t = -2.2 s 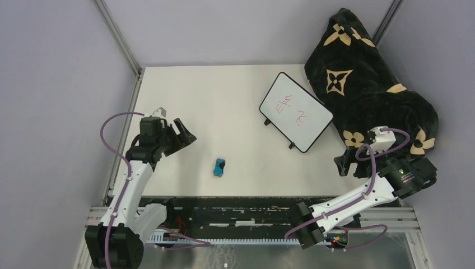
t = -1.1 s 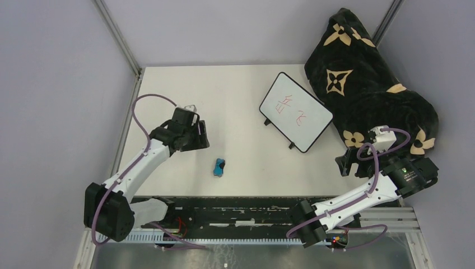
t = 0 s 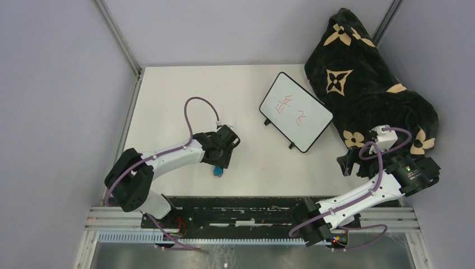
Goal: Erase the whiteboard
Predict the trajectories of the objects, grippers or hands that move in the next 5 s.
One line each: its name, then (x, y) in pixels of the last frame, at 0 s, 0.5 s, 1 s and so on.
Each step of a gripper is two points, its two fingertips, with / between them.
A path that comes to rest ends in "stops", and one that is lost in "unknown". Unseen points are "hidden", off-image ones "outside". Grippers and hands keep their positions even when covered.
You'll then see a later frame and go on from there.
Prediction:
blue eraser: (220, 167) (220, 167) (220, 167) (220, 166) (232, 154) (244, 141) (254, 125) (265, 115) (274, 109) stops
robot's left gripper: (211, 161)/(224, 164) (213, 163)/(224, 166) (214, 165)/(224, 167) (218, 164)/(222, 164) (230, 152)/(234, 152) (240, 139)/(244, 140) (252, 121)/(256, 122) (263, 110)/(267, 111) (271, 107)/(275, 108) stops
robot's right gripper: (339, 157)/(361, 153) (339, 157)/(361, 153) (339, 157)/(361, 153) (339, 157)/(361, 153) (363, 140)/(382, 139) (365, 116)/(381, 109) (337, 117)/(347, 113) (331, 114)/(342, 112) (327, 114)/(336, 113) (323, 116)/(331, 115) (324, 116)/(327, 115)

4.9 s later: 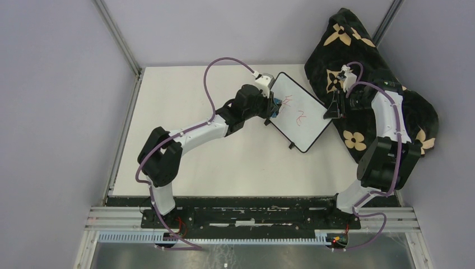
blue eraser: (276, 108) (277, 110) (282, 98) (281, 92) (285, 93) (288, 94) (290, 96) (279, 95) (289, 101) (295, 103) (279, 95)
robot's left gripper: (274, 106)/(278, 107) (275, 108)/(279, 110) (279, 96)/(283, 97) (280, 90)/(283, 92) (282, 92)/(285, 93) (294, 94)/(297, 96) (288, 94)/(292, 95) (277, 94)/(280, 96) (294, 102)/(298, 103) (291, 100)/(295, 101) (277, 93)/(280, 94)

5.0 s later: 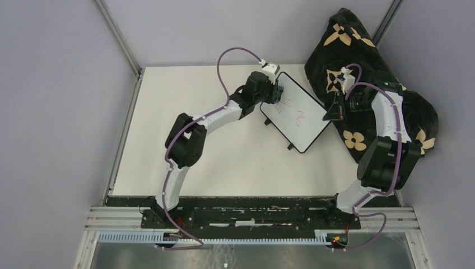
blue eraser: (278, 94) (286, 100) (294, 103) (296, 102) (285, 97) (279, 95) (286, 99) (294, 102) (299, 107) (289, 104) (275, 102)
robot's left gripper: (277, 93)/(280, 94) (286, 99)/(289, 101) (294, 101)/(298, 102) (293, 99)/(296, 100) (285, 95)/(288, 96) (275, 93)/(279, 94) (284, 97)/(287, 98) (294, 102)/(297, 104) (297, 105)/(300, 106) (284, 101)/(287, 102) (273, 100)/(276, 101)

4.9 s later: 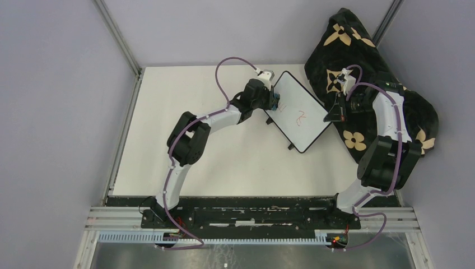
blue eraser: (275, 102) (278, 105) (289, 116) (284, 114) (268, 106) (272, 108) (279, 111) (297, 118) (317, 121) (314, 117) (308, 115)
robot's left gripper: (272, 100)/(276, 101) (278, 104)/(281, 105) (288, 116)/(292, 117) (281, 111)/(284, 112) (264, 102)/(267, 103) (271, 107)/(274, 108) (278, 110)/(281, 111) (296, 117)/(299, 119) (320, 120)/(324, 122) (311, 115)/(315, 117) (304, 113)/(307, 115)

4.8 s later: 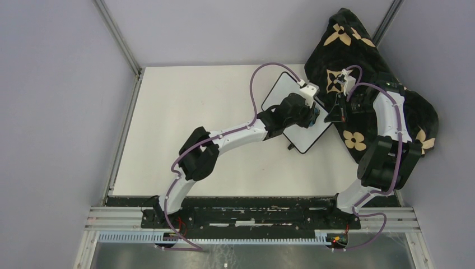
blue eraser: (313, 117) (297, 111) (295, 112) (302, 118) (307, 123) (299, 122) (290, 118) (307, 119) (310, 120) (305, 121) (302, 124)
robot's left gripper: (310, 114)/(313, 116) (292, 108)/(296, 109) (293, 110)/(297, 111) (301, 117)/(305, 118) (307, 124)/(311, 126) (297, 121)/(301, 123) (286, 115)/(289, 117) (309, 118)/(312, 120) (306, 117)/(309, 119) (294, 115)/(297, 117) (301, 123)/(305, 125)

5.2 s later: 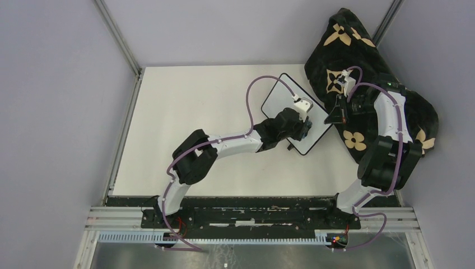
blue eraser: (305, 129) (303, 128) (284, 114) (292, 120) (301, 127) (293, 124) (286, 122) (300, 133) (307, 138) (294, 127) (278, 117)
robot's left gripper: (304, 127)/(307, 130) (299, 125)/(303, 127) (281, 112)/(284, 113) (291, 118)/(295, 119) (302, 125)/(306, 127) (292, 122)/(295, 124) (283, 119)/(286, 121) (301, 132)/(304, 134) (305, 135)/(308, 137) (291, 125)/(294, 127) (274, 114)/(277, 116)

